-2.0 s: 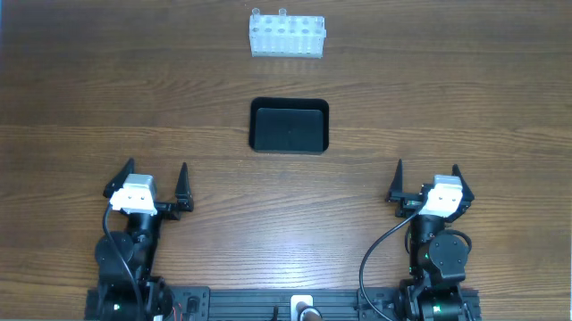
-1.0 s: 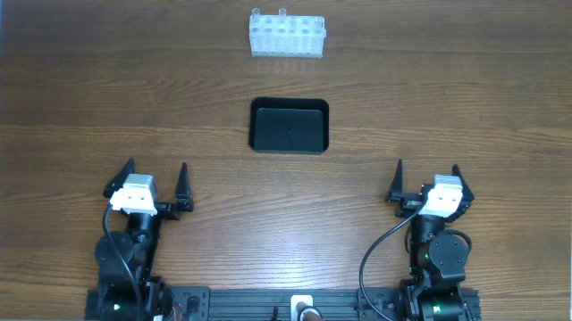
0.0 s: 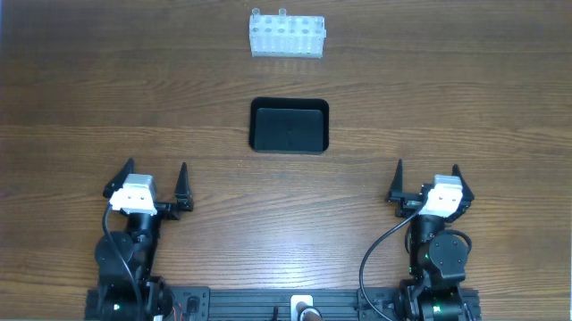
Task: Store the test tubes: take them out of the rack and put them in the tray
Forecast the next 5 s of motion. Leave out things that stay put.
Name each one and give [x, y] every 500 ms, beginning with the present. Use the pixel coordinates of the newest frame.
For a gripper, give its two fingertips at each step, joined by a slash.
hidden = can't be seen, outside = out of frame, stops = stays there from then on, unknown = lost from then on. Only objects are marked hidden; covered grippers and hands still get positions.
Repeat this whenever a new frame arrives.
left gripper: [131, 159]/[184, 162] [108, 135]/[168, 137] [168, 42]/[227, 47] [207, 8]/[254, 12] [231, 1]/[271, 3] [239, 0]/[276, 1] [243, 5]/[272, 6] [247, 11]/[267, 11] [251, 13]/[263, 14] stops

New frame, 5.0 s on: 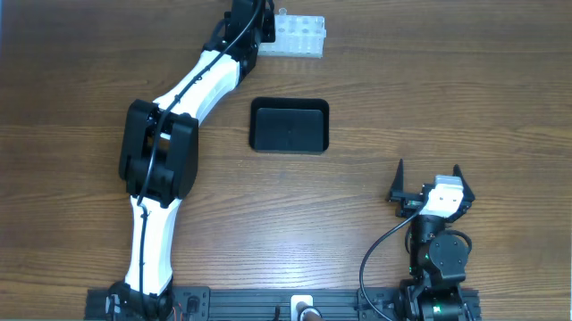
clear test tube: hidden hidden hidden hidden hidden [263, 114] [263, 120] [262, 123] [261, 126] stops
left gripper: [253, 13]/[262, 14] [254, 12]/[263, 12] [232, 1]/[242, 2] [213, 20]/[224, 20] [242, 71]/[252, 71] [260, 101]/[269, 102] [260, 106]/[269, 107] [258, 108]/[269, 109] [256, 111]/[271, 112] [249, 87]/[273, 89] [236, 25]/[273, 25]

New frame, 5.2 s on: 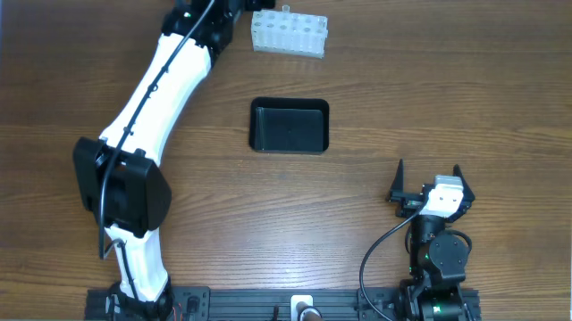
left gripper: [231, 0]/[273, 0] [251, 0]/[288, 0] [254, 0]/[290, 1] [257, 1]/[290, 4] [263, 1]/[293, 3] [264, 1]/[294, 4] [265, 1]/[293, 2] [265, 0]/[292, 1] [268, 1]/[291, 3] [273, 5]/[291, 7] [277, 9]/[290, 11]

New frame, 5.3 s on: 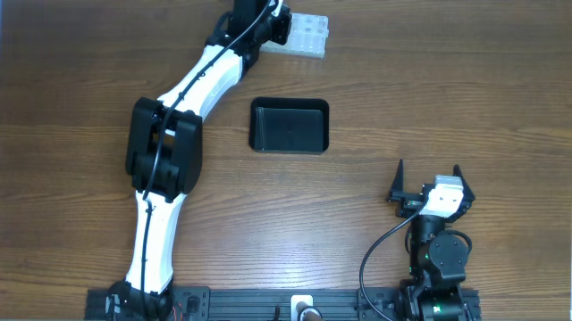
clear test tube: hidden hidden hidden [259, 47] [268, 88] [273, 115] [272, 120] [270, 125] stops
left gripper: [280, 12]/[290, 13] [280, 11]/[289, 13] [276, 11]/[285, 12] [260, 25]/[269, 26] [262, 72]/[272, 73] [268, 101]/[277, 101] [266, 106]/[275, 106] [265, 109]/[276, 110] [242, 98]/[265, 99] [149, 28]/[202, 28] [105, 57]/[172, 61]

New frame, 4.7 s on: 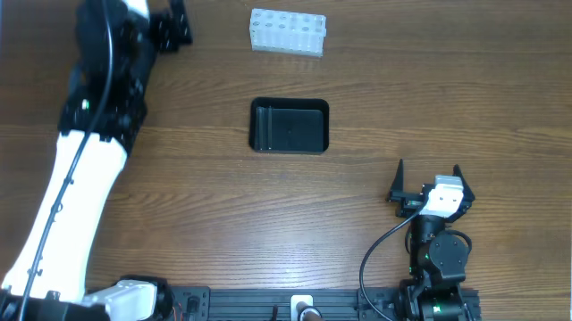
left gripper: [112, 0]/[176, 0] [113, 85]/[176, 89] [128, 135]/[185, 141] [138, 152]/[191, 158] [142, 158]/[193, 164] stops
right gripper: [400, 160]/[456, 164] [400, 160]/[456, 164] [400, 160]/[456, 164] [400, 160]/[456, 164] [400, 160]/[456, 164] [400, 160]/[456, 164] [401, 159]/[457, 164] [404, 151]/[460, 157] [371, 97]/[428, 100] [304, 51]/[356, 50] [274, 35]/[319, 33]

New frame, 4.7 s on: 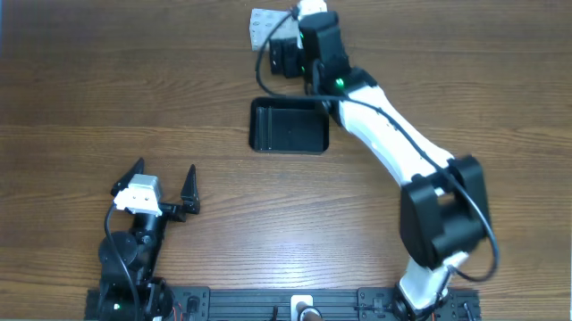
clear test tube: [293, 35] hidden hidden hidden hidden hidden hidden hidden hidden [285, 108] [288, 126]
right gripper: [274, 40]/[322, 37] [273, 32]/[318, 30] [272, 24]/[314, 22] [272, 17]/[311, 16] [275, 20]/[309, 18] [279, 20]/[307, 18] [285, 12]/[306, 11] [291, 5]/[305, 4] [290, 41]/[300, 40] [281, 94]/[290, 94] [283, 110]/[292, 110]

